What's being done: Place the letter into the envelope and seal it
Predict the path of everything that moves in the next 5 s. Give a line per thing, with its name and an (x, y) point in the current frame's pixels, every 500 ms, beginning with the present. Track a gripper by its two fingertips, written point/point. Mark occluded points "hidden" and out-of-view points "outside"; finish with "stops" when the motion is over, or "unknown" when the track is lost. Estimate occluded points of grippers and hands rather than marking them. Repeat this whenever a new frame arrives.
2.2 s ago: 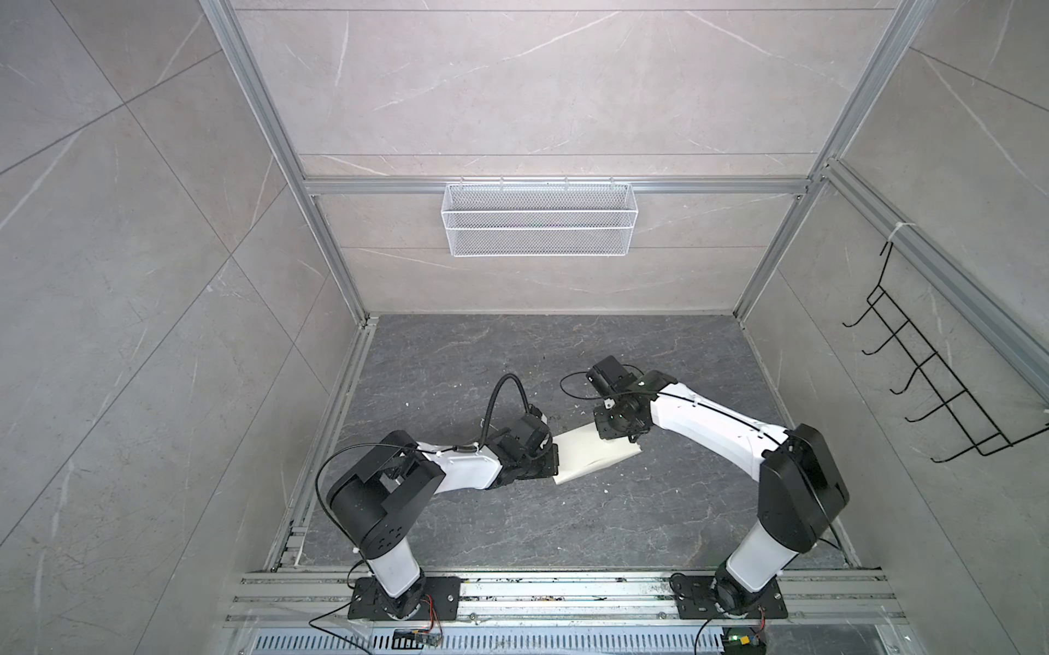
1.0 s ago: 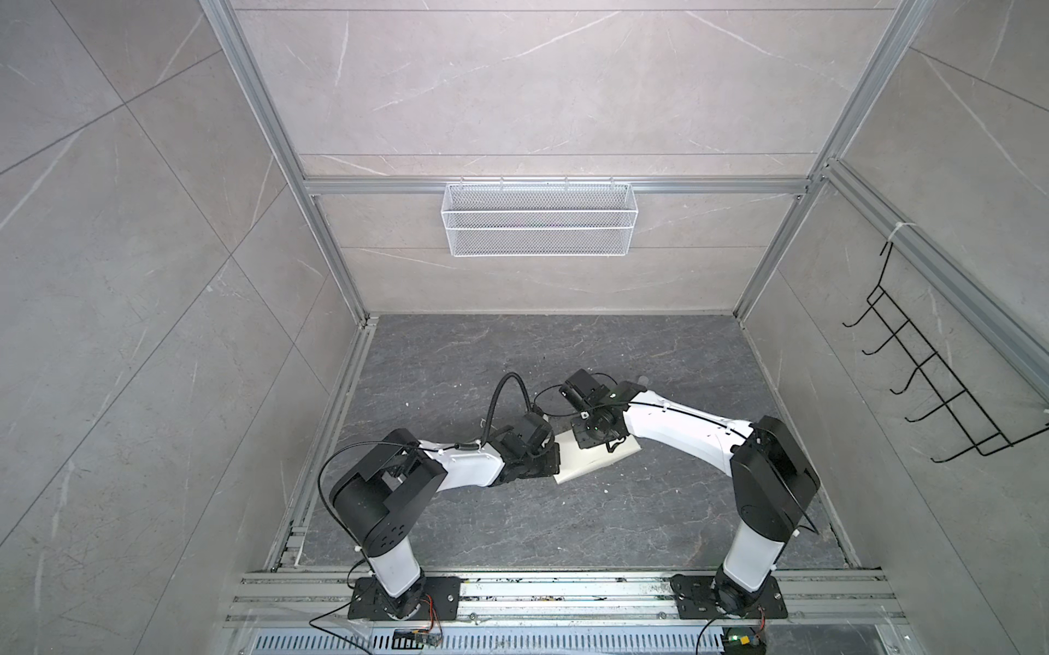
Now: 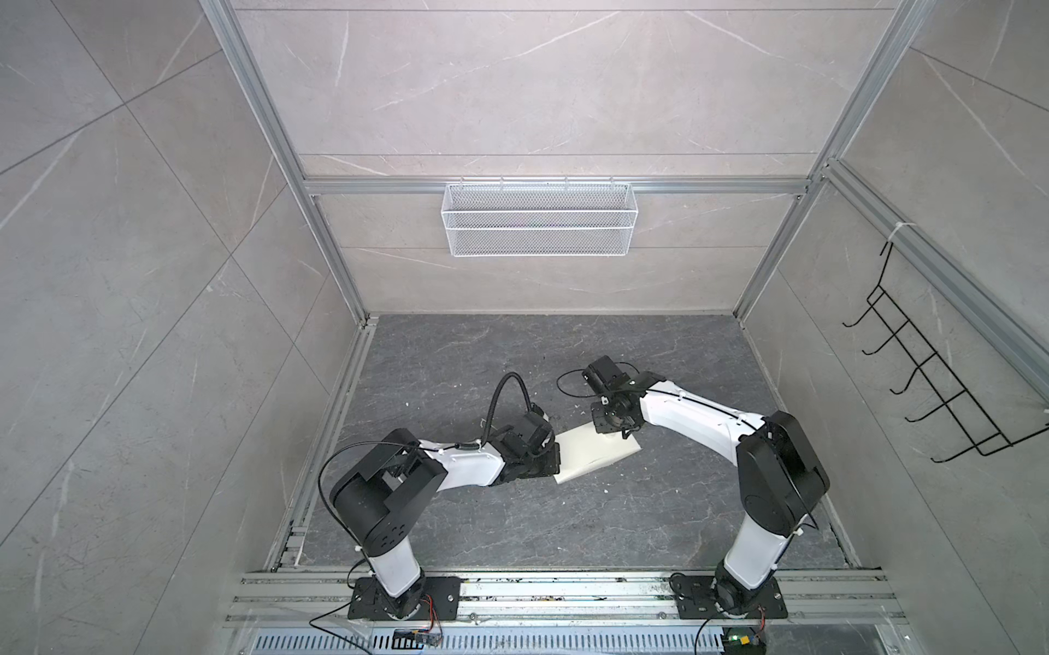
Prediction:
white glue stick: hidden (624, 403) (626, 383) (620, 372) (598, 377) (592, 377) (589, 377) (569, 374) (543, 377) (537, 389) (533, 401)
left gripper: (559, 470)/(559, 449) (559, 470)/(559, 449) (562, 431)/(568, 405) (552, 409)/(546, 373) (588, 400)/(584, 364) (585, 390)/(580, 365) (580, 382)/(576, 368) (564, 377)/(561, 365) (547, 380)/(544, 369) (543, 392)/(540, 382) (539, 403)/(536, 395)
right gripper: (600, 432)/(598, 422) (619, 415)/(617, 399) (627, 390)/(625, 376) (621, 378)/(620, 365) (593, 383)/(593, 370) (587, 383)/(587, 370) (582, 386)/(590, 371) (590, 399)/(601, 380) (610, 424)/(608, 402) (608, 443)/(605, 429) (606, 458)/(601, 450)

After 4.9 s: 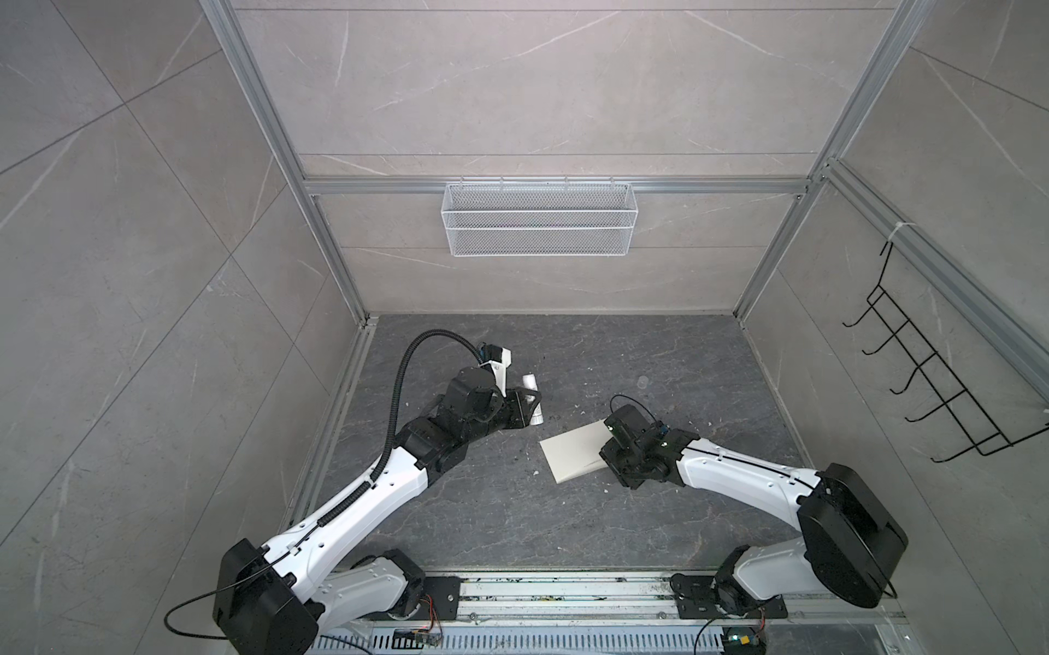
cream envelope: (592, 449) (580, 447) (572, 455) (572, 462) stops
white glue stick: (533, 400) (533, 403) (529, 414) (536, 426) (541, 427) hidden hidden hidden hidden hidden hidden
left gripper: (539, 401)/(536, 393) (539, 404)/(536, 396) (538, 418)/(533, 409) (543, 429)/(538, 421) (548, 430)/(542, 422) (553, 439)/(547, 431) (555, 446)/(549, 438) stops
right gripper: (606, 458)/(601, 450) (605, 452)/(600, 444) (593, 437)/(588, 429) (582, 434)/(579, 414) (616, 434)/(613, 421) (623, 441)/(621, 431) (608, 445)/(606, 437) (585, 452)/(584, 445) (572, 455)/(571, 450) stops

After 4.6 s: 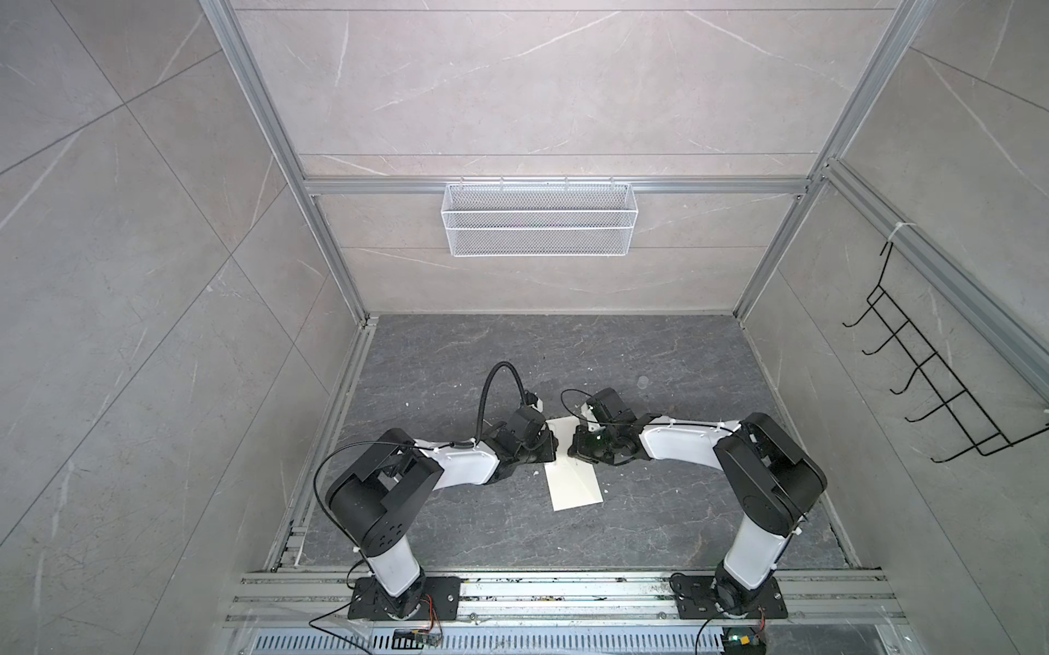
left gripper: (557, 447)/(551, 439) (559, 447)/(552, 439) (559, 447)/(552, 439) (559, 447)/(552, 439) (559, 447)/(552, 439) (559, 447)/(552, 439) (559, 447)/(552, 439) (560, 431)/(552, 424) (561, 415)/(552, 408) stops
right gripper: (569, 455)/(567, 450) (569, 457)/(567, 452) (571, 460)/(569, 456) (571, 462)/(570, 458) (569, 466)/(568, 462) (572, 473)/(570, 469) (575, 476)/(574, 471) (573, 452)/(572, 445) (566, 418)/(566, 409) (559, 399)/(560, 389) (552, 395)/(555, 385)

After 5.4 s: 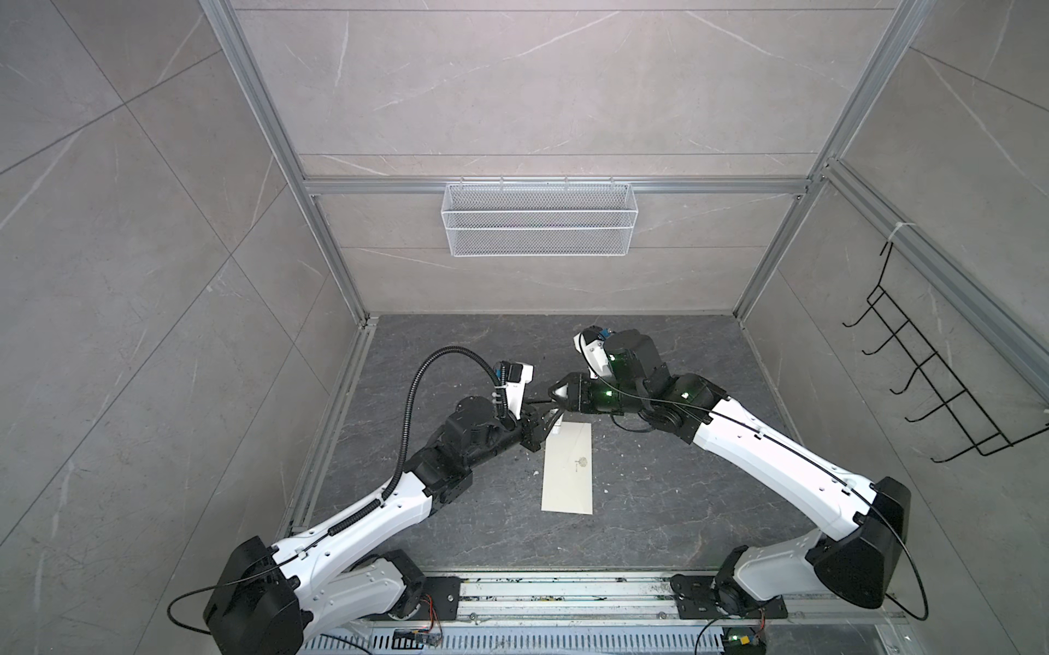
left gripper: (561, 411)/(552, 401) (567, 416)/(554, 403) (574, 431)/(556, 408) (570, 432)/(554, 409) (566, 424)/(551, 407) (561, 416)/(549, 404) (558, 410)/(546, 402) (557, 408)/(546, 401) (558, 405)/(547, 397) stops
right gripper: (549, 395)/(554, 385) (549, 396)/(556, 385) (552, 400)/(561, 390) (549, 414)/(557, 403) (560, 410)/(567, 399) (571, 405)/(576, 396) (610, 416)/(601, 390) (637, 412)/(623, 375) (611, 409)/(608, 389) (564, 432)/(584, 408) (556, 426)/(574, 408)

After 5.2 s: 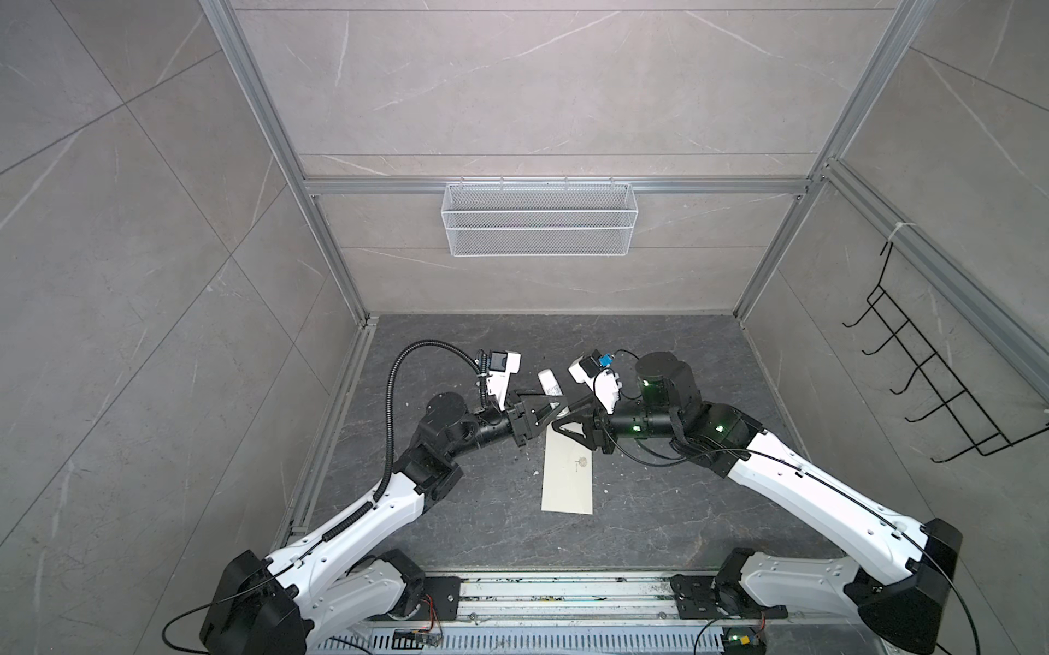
right gripper: (552, 424)/(570, 408) (554, 420)/(570, 405) (556, 418)/(571, 404) (558, 417)/(573, 404) (563, 421)/(578, 404) (567, 425)/(583, 405) (564, 418)/(579, 406) (563, 417)/(578, 405) (557, 413)/(574, 402) (560, 413)/(579, 398) (572, 416)/(592, 400)

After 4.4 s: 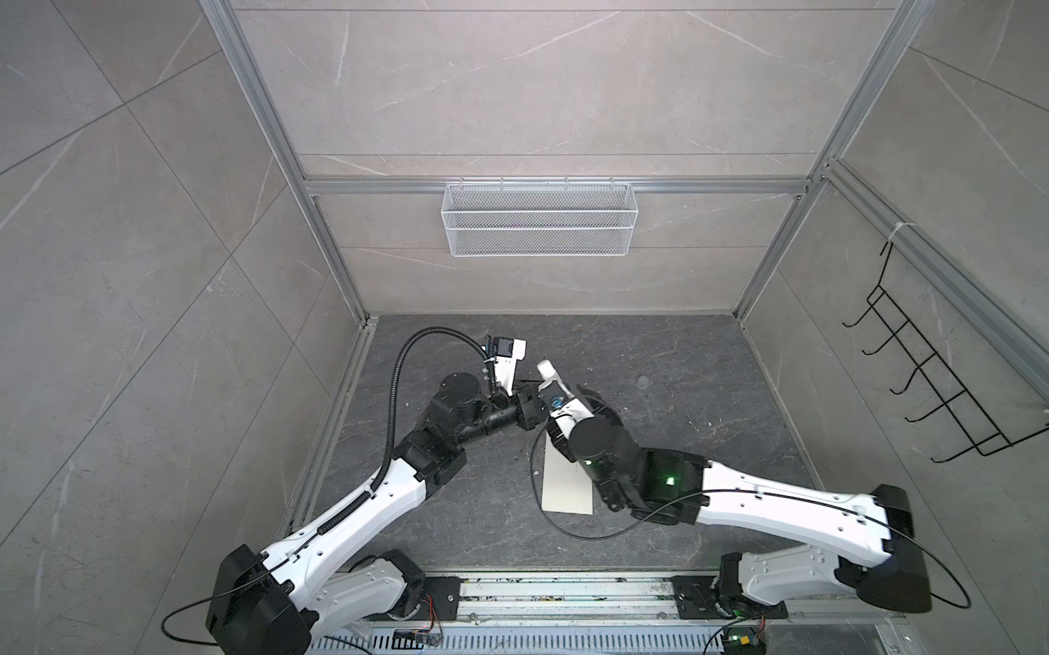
right gripper: (557, 413)/(577, 398) (570, 415)/(589, 399) (566, 412)/(581, 398) (563, 410)/(576, 399) (558, 405)/(572, 395) (565, 405)/(572, 391) (579, 414)/(578, 395) (572, 412)/(582, 395) (568, 408)/(582, 395) (565, 406)/(578, 396) (560, 404)/(576, 393)

